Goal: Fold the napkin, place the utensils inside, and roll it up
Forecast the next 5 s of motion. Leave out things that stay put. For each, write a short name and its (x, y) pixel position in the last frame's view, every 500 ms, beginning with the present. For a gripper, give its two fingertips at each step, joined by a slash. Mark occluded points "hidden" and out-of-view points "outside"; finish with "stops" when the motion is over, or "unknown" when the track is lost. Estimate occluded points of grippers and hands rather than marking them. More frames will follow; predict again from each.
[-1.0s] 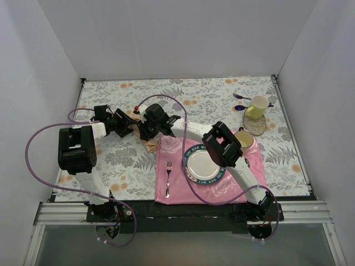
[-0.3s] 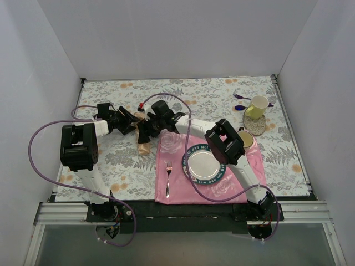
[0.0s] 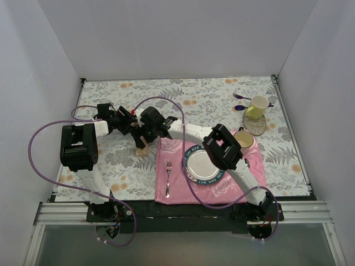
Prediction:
robot's left gripper: (134, 128)/(139, 120) (133, 129)/(138, 121) (120, 139)/(126, 130) (124, 127)/(128, 119) (130, 125)/(135, 117) (128, 132)/(134, 123) (128, 131)/(134, 123) (128, 131)/(134, 123) (130, 129)/(134, 121) stops
robot's right gripper: (138, 146)/(148, 137) (140, 148)/(150, 136) (139, 148)/(143, 133) (143, 141)/(149, 127) (147, 127)/(157, 116) (141, 139)/(151, 127) (141, 149)/(151, 136) (144, 143)/(149, 136) (143, 141)/(145, 138) (144, 140)/(145, 139) (139, 143)/(145, 138)

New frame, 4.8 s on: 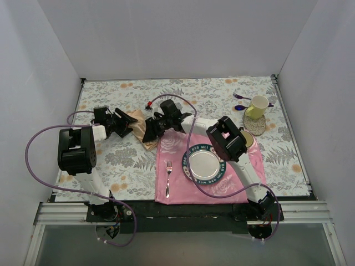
robot's left gripper: (132, 129)/(137, 120) (131, 130)/(137, 121) (130, 131)/(135, 122) (129, 131)/(134, 122) (129, 131)/(134, 122) (125, 133)/(131, 123) (126, 128)/(132, 117) (128, 132)/(135, 121) stops
robot's right gripper: (143, 142)/(147, 139) (139, 141)/(149, 132) (140, 141)/(151, 132) (139, 135)/(149, 127) (139, 140)/(148, 131) (140, 137)/(144, 133) (141, 137)/(143, 135) (142, 137)/(143, 136) (142, 137)/(144, 136) (141, 140)/(147, 135) (143, 140)/(151, 132)

